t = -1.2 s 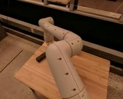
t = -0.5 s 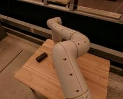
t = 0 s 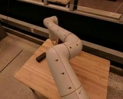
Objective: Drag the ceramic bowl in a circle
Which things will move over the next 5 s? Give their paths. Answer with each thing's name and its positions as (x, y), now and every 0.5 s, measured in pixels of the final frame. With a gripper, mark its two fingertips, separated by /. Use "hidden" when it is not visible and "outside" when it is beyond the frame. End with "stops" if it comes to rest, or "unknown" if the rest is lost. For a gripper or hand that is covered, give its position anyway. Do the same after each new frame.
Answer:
dark red ceramic bowl: (61, 45) (56, 45) (54, 46) hidden hidden hidden (61, 45) (58, 43) (56, 43) (54, 43) (56, 44)
robot's right gripper: (55, 47)/(55, 47) (50, 46)/(50, 46) (48, 47)/(48, 47) (50, 51)/(50, 50) (56, 51)/(57, 51) (59, 48)/(59, 48) (55, 45)/(56, 45) (52, 44)/(52, 44) (50, 44)/(50, 44) (49, 45)/(49, 45) (50, 46)/(51, 45)

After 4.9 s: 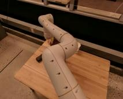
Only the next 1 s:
dark red ceramic bowl: (56, 44) (58, 44) (59, 44)
robot's right gripper: (50, 46)/(51, 45) (52, 46)/(53, 46) (53, 46)/(53, 46)

